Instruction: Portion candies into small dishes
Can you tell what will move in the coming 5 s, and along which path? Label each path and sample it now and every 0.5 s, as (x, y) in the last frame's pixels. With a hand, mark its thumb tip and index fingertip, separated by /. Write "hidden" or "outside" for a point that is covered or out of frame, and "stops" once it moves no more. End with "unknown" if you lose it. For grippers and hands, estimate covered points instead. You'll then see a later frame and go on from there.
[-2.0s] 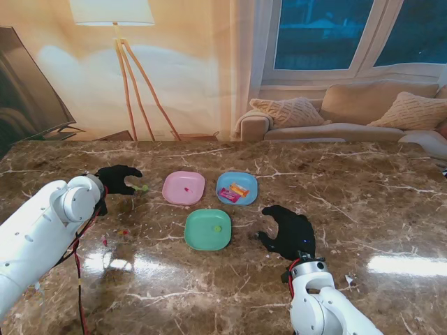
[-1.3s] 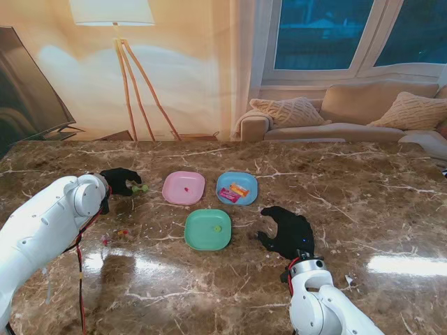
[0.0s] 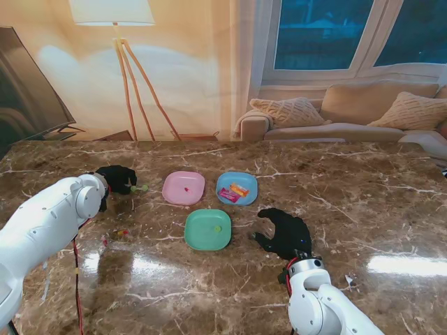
left black-gloved robot hand: (130, 192)/(134, 184) (131, 192)/(135, 184) (131, 191)/(135, 185) (131, 191)/(135, 186) (130, 191)/(135, 187) (130, 192)/(135, 189) (129, 193)/(136, 188) (128, 193)/(137, 184) (128, 192)/(139, 180) (126, 189)/(134, 175) (133, 189)/(139, 180)

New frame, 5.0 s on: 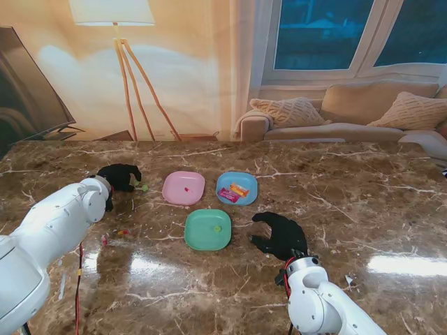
green round candy: (136, 182) (136, 182) (132, 184) (130, 185) (129, 186) (130, 187) (129, 187) (129, 187) (131, 183) (141, 181) (178, 201)
left black-gloved robot hand: (133, 189)/(139, 180) (132, 190)/(138, 178) (129, 190)/(135, 181) (127, 190)/(132, 182) (126, 190)/(130, 183) (126, 191)/(130, 184) (126, 191)/(131, 184) (126, 190)/(131, 183) (127, 186)/(133, 179) (139, 185)/(145, 178) (174, 203)/(181, 197)

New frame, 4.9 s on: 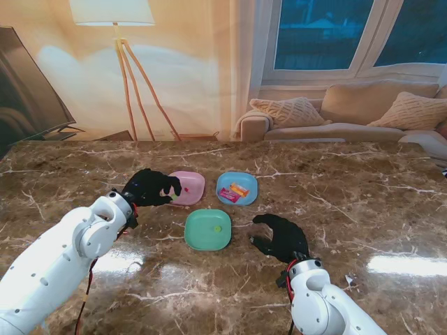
green round candy: (174, 198) (198, 218) (203, 223) (219, 241) (221, 238) (222, 236) stops
left black-gloved robot hand: (170, 200)/(177, 194) (195, 220)/(203, 215) (200, 225)/(207, 219) (190, 220)/(200, 213) (169, 208)/(180, 200) (148, 196)/(159, 188) (136, 190)/(149, 182) (137, 192)/(150, 182) (139, 191)/(151, 183) (140, 191)/(150, 185) (140, 191)/(147, 186)

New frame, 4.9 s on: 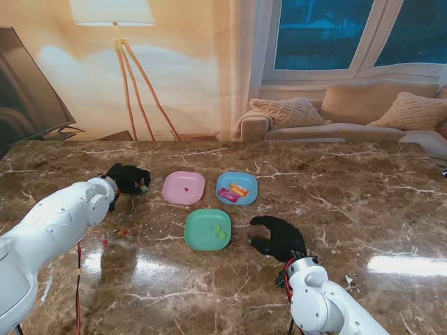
green round candy: (144, 188) (143, 188) (143, 187) (141, 178) (163, 184) (187, 208) (199, 225) (201, 236) (203, 245) (200, 243) (198, 241)
left black-gloved robot hand: (140, 191)/(147, 186) (140, 191)/(147, 186) (140, 190)/(147, 186) (139, 180)/(146, 176) (160, 186)/(166, 181) (184, 210)/(191, 205) (195, 227)/(203, 222) (197, 229)/(205, 224) (193, 227)/(202, 221) (158, 225)/(164, 219) (127, 235)/(136, 228)

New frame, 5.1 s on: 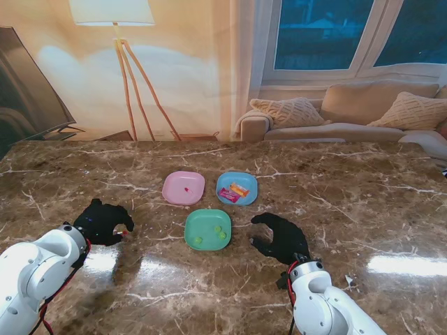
left black-gloved robot hand: (122, 237)/(131, 230) (116, 239)/(127, 228) (118, 235)/(126, 225) (119, 235)/(124, 229) (123, 232)/(128, 228) (124, 229)/(129, 226) (124, 229)/(129, 226) (125, 228)/(129, 226) (126, 228)/(131, 226) stops

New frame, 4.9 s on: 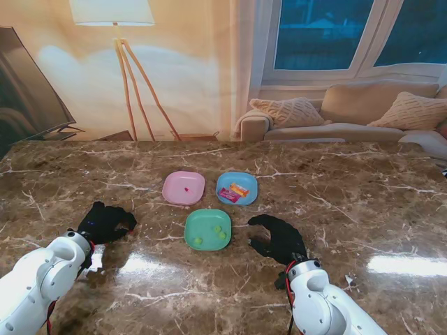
red and yellow gummy candy: (130, 232) (131, 232) (143, 218) (163, 199) (172, 191) stops
left black-gloved robot hand: (127, 231)/(131, 230) (128, 231)/(132, 229) (140, 217)/(145, 214) (160, 198)/(165, 196) (169, 190)/(173, 188) (165, 186)/(170, 184) (153, 189)/(160, 187) (116, 217)/(127, 215) (90, 237)/(104, 236) (93, 241)/(107, 238) (96, 244)/(108, 239)

